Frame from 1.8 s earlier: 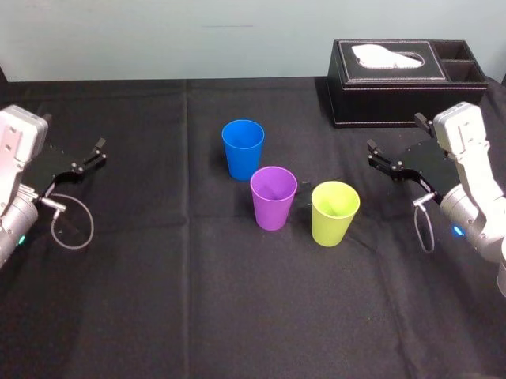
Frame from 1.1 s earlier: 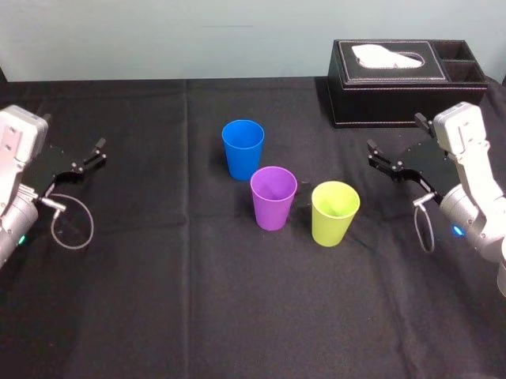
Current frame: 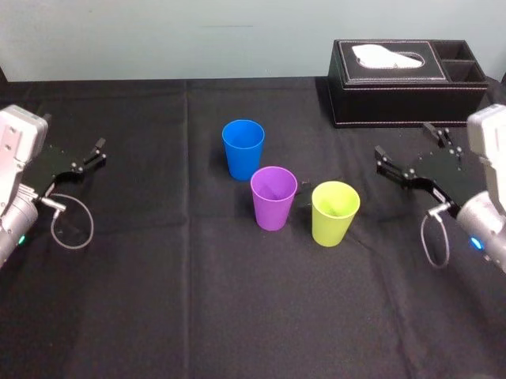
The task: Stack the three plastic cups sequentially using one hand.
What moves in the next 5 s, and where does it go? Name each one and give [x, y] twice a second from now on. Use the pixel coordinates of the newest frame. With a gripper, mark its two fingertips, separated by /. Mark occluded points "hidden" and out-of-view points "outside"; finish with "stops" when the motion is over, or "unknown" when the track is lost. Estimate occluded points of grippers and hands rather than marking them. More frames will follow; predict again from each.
lime green plastic cup: [334, 213] [334, 213] [334, 213] [334, 213] [334, 213] [334, 213] [334, 213] [334, 213] [334, 213] [335, 210] [324, 183]
right gripper: [377, 148]/[426, 125] [374, 208]/[418, 181] [358, 247]/[397, 216] [337, 251]/[376, 219] [326, 241]/[366, 211] [319, 233]/[359, 205] [313, 225]/[353, 200] [310, 219]/[350, 195] [309, 217]/[348, 195] [312, 213]/[349, 193] [301, 185]/[338, 166]

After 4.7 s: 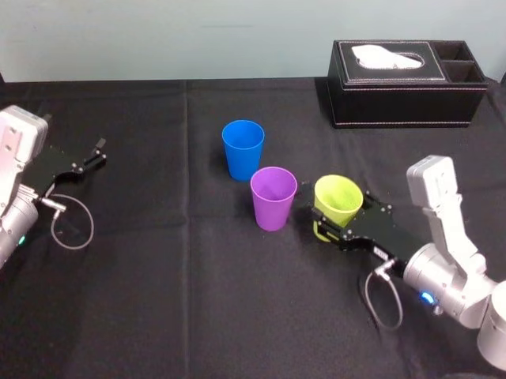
lime green plastic cup: [336, 208] [315, 166] [294, 124] [274, 82] [260, 97] [251, 105] [247, 106] [246, 108] [245, 111] stops
right gripper: [313, 210]/[350, 192] [293, 168]/[329, 149] [272, 126]/[309, 107] [251, 84]/[288, 64] [238, 100]/[273, 78] [231, 109]/[264, 86] [227, 110]/[260, 87] [225, 112]/[259, 88] [225, 114]/[258, 91] stops

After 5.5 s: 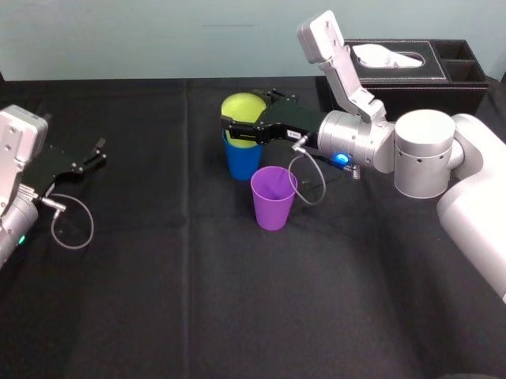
lime green plastic cup: [244, 125] [243, 144] stops
right gripper: [221, 119]/[253, 92] [220, 121]/[256, 92] [240, 116]/[278, 84] [276, 152]/[314, 118] [300, 216]/[337, 179] [297, 250]/[333, 209] [279, 239]/[314, 201] [268, 229]/[303, 192] [263, 222]/[298, 189] [258, 216]/[294, 185] [255, 209]/[290, 183]

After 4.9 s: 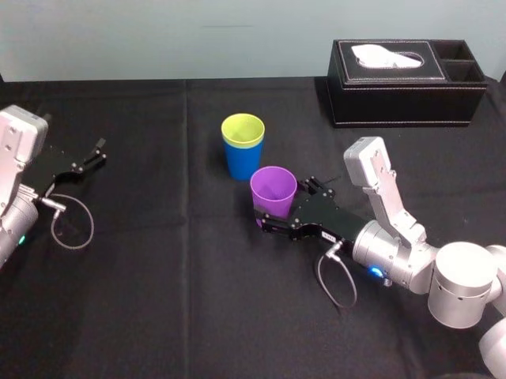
purple plastic cup: [273, 197] [273, 197] [274, 196] [272, 149] [271, 102] [259, 88] [249, 88] [242, 93] [239, 99] [240, 102] [244, 107]
right gripper: [255, 210]/[290, 182] [256, 207]/[289, 184] [259, 205]/[289, 186] [257, 157]/[288, 137] [255, 110]/[288, 88] [244, 96]/[276, 74] [234, 96]/[265, 75] [228, 101]/[258, 80] [224, 107]/[254, 85] [227, 110]/[255, 88] [230, 114]/[259, 91]

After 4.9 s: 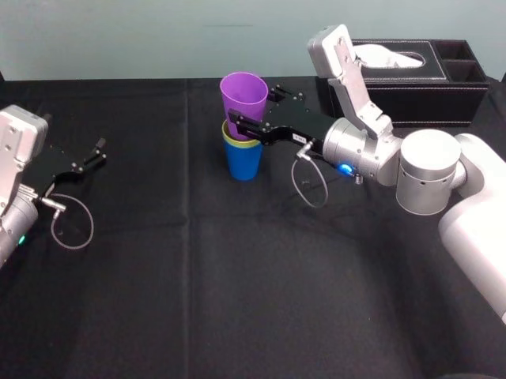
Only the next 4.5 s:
purple plastic cup: [244, 105] [244, 116] [244, 127] [243, 134] stops
right gripper: [230, 113]/[259, 92] [229, 117]/[260, 91] [233, 117]/[268, 87] [259, 101]/[301, 72] [291, 115]/[337, 90] [305, 140]/[351, 116] [304, 147]/[351, 123] stops

